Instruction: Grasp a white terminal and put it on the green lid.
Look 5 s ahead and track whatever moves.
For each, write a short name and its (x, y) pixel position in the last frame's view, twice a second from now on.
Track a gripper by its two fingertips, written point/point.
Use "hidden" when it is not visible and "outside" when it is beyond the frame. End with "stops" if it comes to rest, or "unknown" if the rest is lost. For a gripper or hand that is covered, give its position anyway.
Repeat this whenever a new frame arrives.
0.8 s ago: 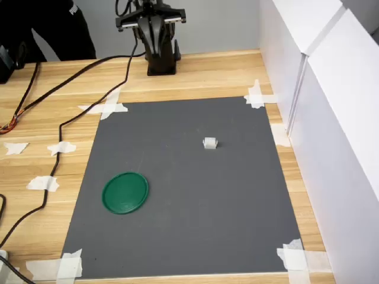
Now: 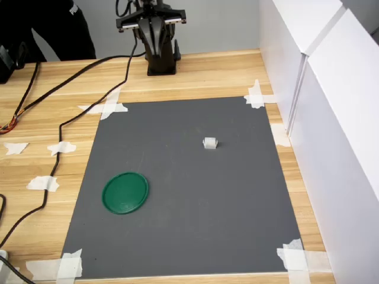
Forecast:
gripper: (157, 59)/(157, 59) (157, 58)/(157, 58) (172, 52)/(172, 52) (186, 49)/(186, 49) (206, 80)/(204, 82) (220, 101)/(210, 120) (225, 108)/(218, 129) (222, 117)/(213, 141) (215, 126)/(210, 149) (214, 131)/(210, 154) (212, 140)/(211, 144)

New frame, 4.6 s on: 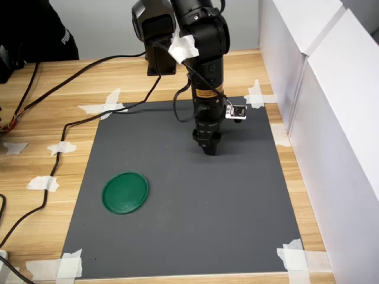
white terminal: hidden hidden (182, 127) (166, 141) (138, 163) (117, 182) (123, 185) stops
gripper: (214, 131)/(210, 153) (212, 140)/(211, 144) (207, 127)/(205, 130) (143, 139)/(138, 143) (123, 165)/(118, 168) (121, 181)/(116, 184) (127, 183)/(123, 187) (135, 177)/(120, 192) (135, 154)/(113, 166) (110, 94)/(109, 94) (111, 36)/(111, 36)

